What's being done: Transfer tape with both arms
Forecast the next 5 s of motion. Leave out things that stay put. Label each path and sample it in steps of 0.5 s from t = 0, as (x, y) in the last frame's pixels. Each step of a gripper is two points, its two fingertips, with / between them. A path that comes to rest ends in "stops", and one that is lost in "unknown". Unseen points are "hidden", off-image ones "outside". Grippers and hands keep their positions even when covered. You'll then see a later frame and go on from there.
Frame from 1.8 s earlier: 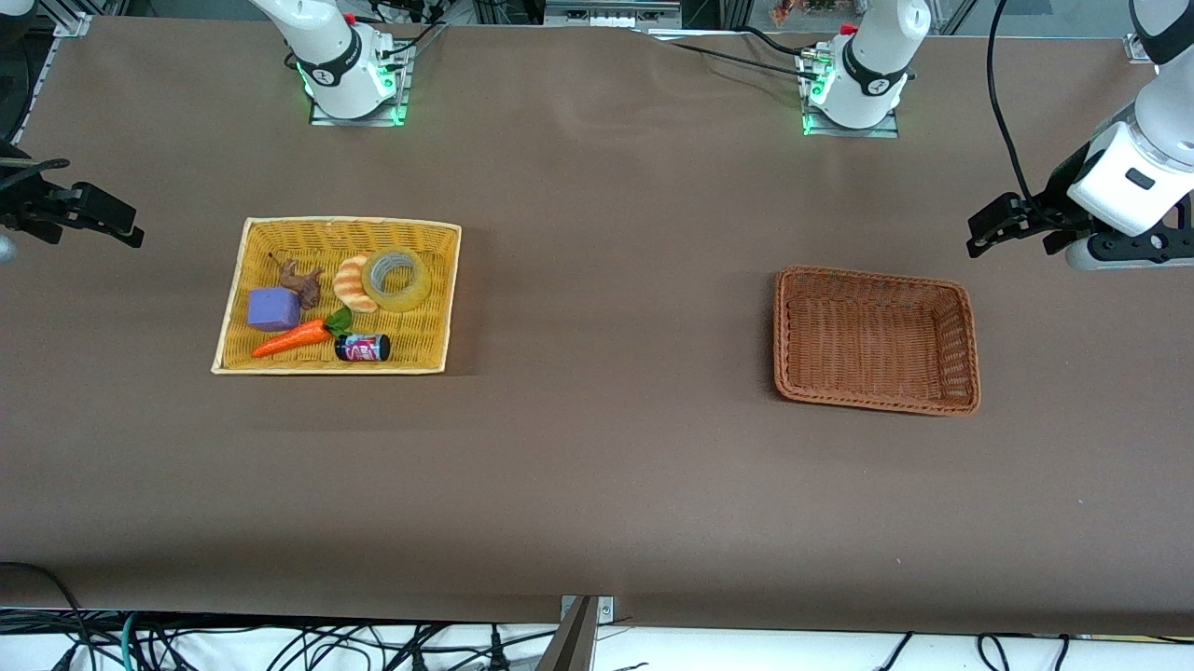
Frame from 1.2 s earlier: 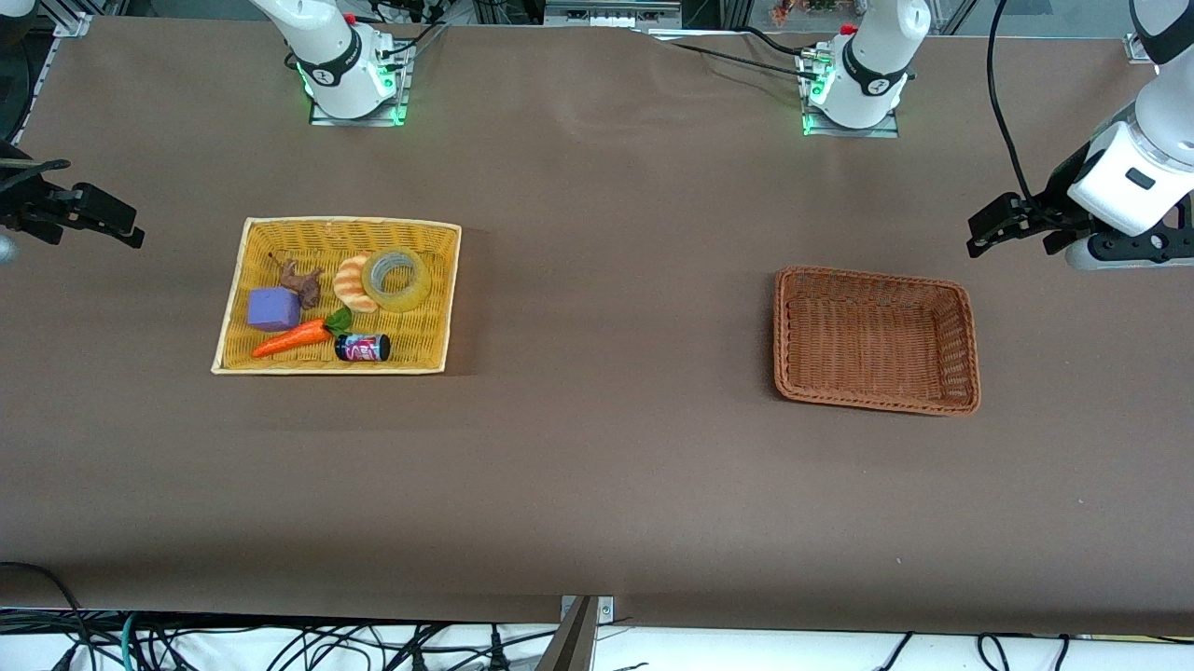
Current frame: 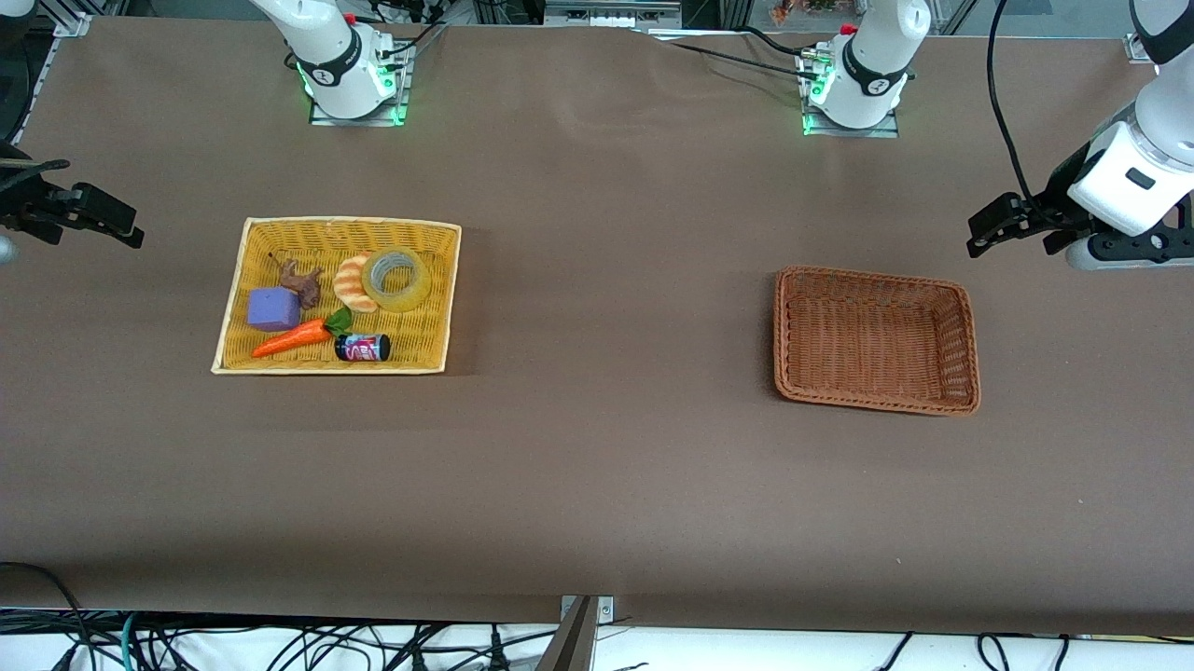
robot's right gripper: (62, 237)/(137, 241) (67, 241)/(142, 244) (94, 260)/(164, 263) (227, 299)/(287, 307) (333, 297)/(383, 307) (368, 285)/(416, 295) (393, 281)/(438, 292) (397, 281)/(441, 292) (400, 278)/(442, 288) (418, 288)/(428, 290) (412, 290)/(424, 292)

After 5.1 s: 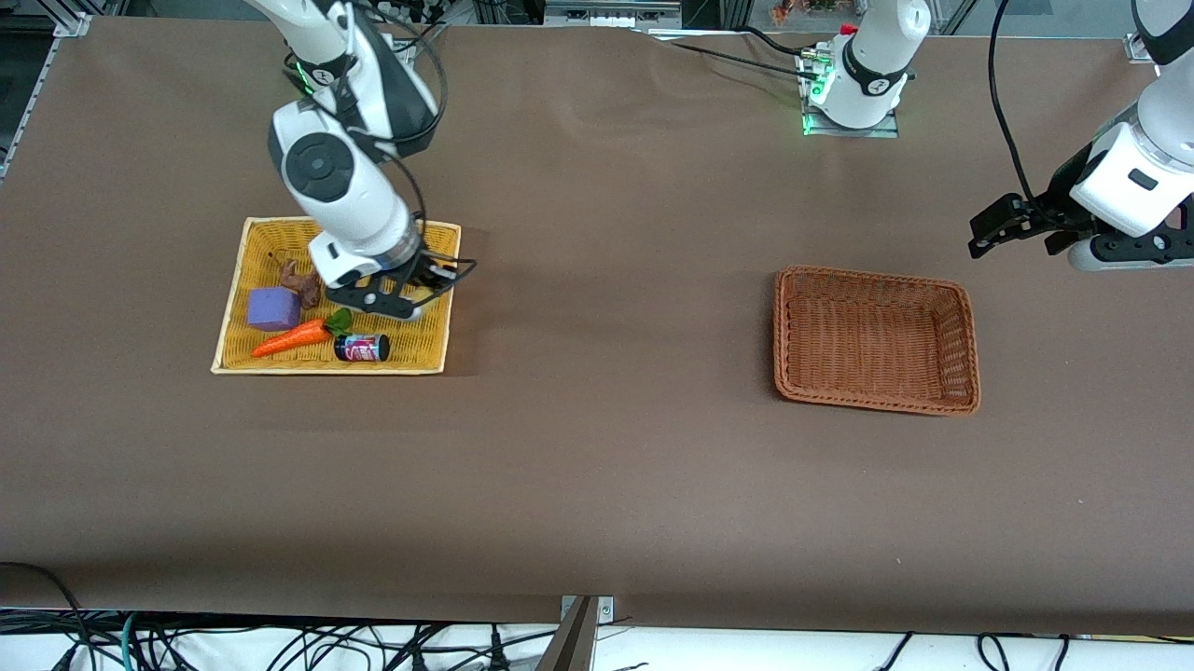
yellowish tape roll: (405, 281) (565, 285) hidden hidden hidden hidden (614, 289) (614, 289) (614, 289) hidden (631, 296)
robot's left gripper: (974, 250)/(1045, 247) (974, 251)/(1045, 248) (976, 251)/(1046, 248) (977, 256)/(1047, 253) (973, 251)/(1043, 248) (905, 247)/(972, 251) (746, 250)/(802, 269) (639, 271)/(685, 292) (625, 293)/(665, 317) (631, 302)/(654, 316) (643, 308)/(652, 314)
robot's right gripper: (429, 289)/(441, 292) (581, 286)/(592, 290) (632, 296)/(642, 300) (631, 296)/(645, 302) (603, 296)/(650, 311) (484, 316)/(544, 316) (283, 342)/(351, 332) (133, 306)/(204, 304) (55, 234)/(132, 241) (59, 233)/(137, 232) (54, 240)/(130, 240)

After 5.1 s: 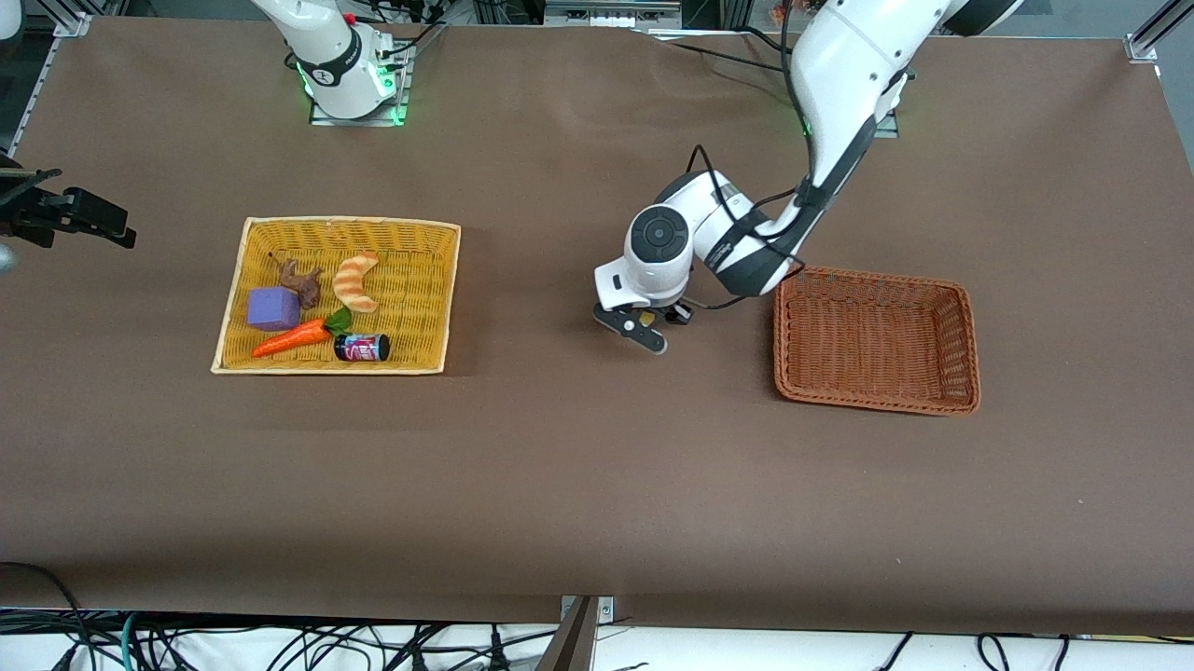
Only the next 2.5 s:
yellowish tape roll: (631, 296) (740, 309) (871, 331) (881, 345) stops
robot's left gripper: (651, 308)/(661, 314) (761, 319)/(773, 327) (895, 345)/(905, 353) (887, 342)/(922, 370) (905, 310)/(973, 334) (992, 288)/(1066, 284)

